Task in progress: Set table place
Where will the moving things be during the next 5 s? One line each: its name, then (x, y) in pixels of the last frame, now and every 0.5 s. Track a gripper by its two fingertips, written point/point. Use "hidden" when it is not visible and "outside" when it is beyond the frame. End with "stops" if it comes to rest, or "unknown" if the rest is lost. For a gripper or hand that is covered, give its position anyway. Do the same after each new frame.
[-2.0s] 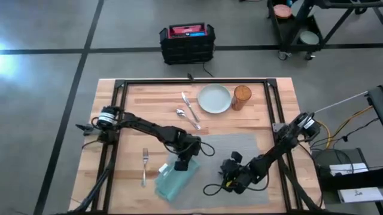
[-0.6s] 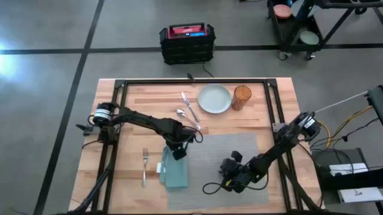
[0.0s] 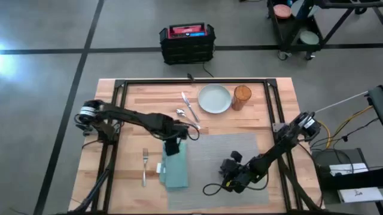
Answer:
left gripper: (167, 146)/(174, 145) (151, 167)/(159, 168) (158, 169)/(162, 170) (161, 170)/(164, 171) (160, 169)/(163, 171) (159, 168)/(162, 170) (163, 167)/(165, 171) (166, 167)/(168, 171) (163, 168)/(165, 171) (163, 167)/(165, 170) (161, 165)/(163, 167)
right gripper: (221, 168)/(218, 175) (220, 170)/(218, 177) (210, 169)/(208, 176) (200, 171)/(199, 178) (192, 175)/(191, 181) (191, 174)/(191, 179) (199, 169)/(199, 176) (200, 171)/(200, 176) (189, 174)/(190, 180) (178, 179)/(179, 185) (178, 177)/(179, 181)

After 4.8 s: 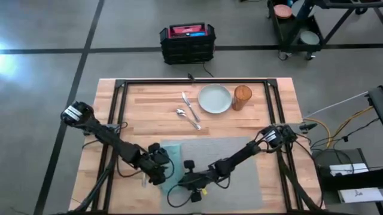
left gripper: (163, 167)/(165, 169) (159, 162)/(161, 164) (157, 162)/(160, 166) (154, 162)/(158, 169) (156, 163)/(159, 169) (156, 163)/(158, 167) (155, 164)/(157, 167) (155, 165)/(156, 168) (153, 162)/(155, 164) (151, 158)/(153, 160) (156, 158)/(157, 160)
right gripper: (178, 180)/(179, 185) (178, 173)/(178, 176) (183, 169)/(184, 175) (192, 164)/(193, 171) (195, 165)/(195, 172) stops

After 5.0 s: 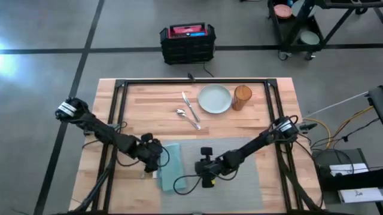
teal cloth napkin: (172, 167) (172, 167) (172, 167) (172, 167) (174, 170) (185, 173) (194, 166) (192, 169) (189, 171) (193, 165) (202, 159)
left gripper: (156, 158)/(157, 160) (156, 156)/(157, 161) (158, 170)/(159, 175) (160, 183)/(162, 190) (165, 186)/(166, 188) (178, 177)/(178, 179) (184, 165)/(184, 167) (184, 166)/(184, 168) (184, 167)/(184, 168) (184, 167)/(184, 168) (184, 166)/(185, 172)
right gripper: (195, 165)/(196, 173) (195, 165)/(196, 173) (198, 170)/(199, 176) (202, 174)/(202, 180) (203, 177)/(203, 184) (203, 178)/(204, 187) (205, 168)/(206, 179) (197, 172)/(197, 180) (189, 176)/(187, 180) (200, 165)/(199, 168) (213, 159)/(212, 161)

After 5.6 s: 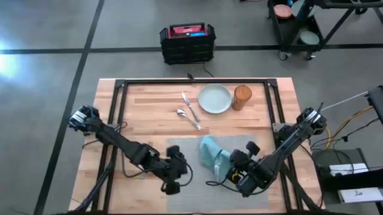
left gripper: (184, 167)/(186, 176) (201, 178)/(203, 185) (216, 185)/(219, 190) (222, 179)/(225, 183) (221, 175)/(224, 179) (221, 175)/(223, 179) (218, 176)/(220, 180) (214, 177)/(216, 183) (214, 175)/(216, 182) (215, 172)/(218, 178) (216, 165)/(220, 171)

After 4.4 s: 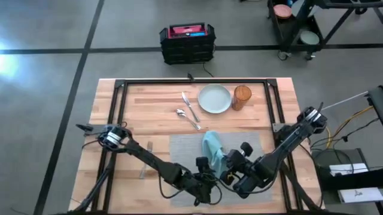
left gripper: (215, 173)/(218, 180) (216, 165)/(220, 171) (215, 165)/(219, 171) (210, 167)/(212, 173) (214, 178)/(215, 185) (216, 177)/(217, 183) (212, 167)/(213, 171) (206, 165)/(207, 168) (207, 170)/(209, 176) (209, 170)/(212, 176) (213, 166)/(216, 173)

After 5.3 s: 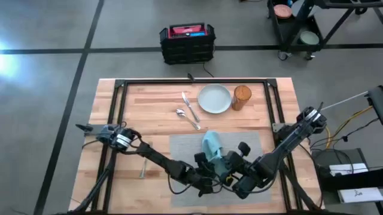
teal cloth napkin: (215, 153) (215, 153) (215, 153) (217, 155) (218, 155) (219, 155) (220, 155) (220, 155) (220, 156) (220, 158) (220, 160)
right gripper: (222, 159)/(221, 161) (222, 159)/(221, 162) (222, 159)/(220, 164) (227, 159)/(223, 168) (229, 162)/(224, 171) (226, 168)/(220, 174) (224, 171)/(219, 175) (226, 172)/(223, 175) (228, 175)/(226, 176) (228, 177)/(226, 179) (228, 179)/(226, 181)

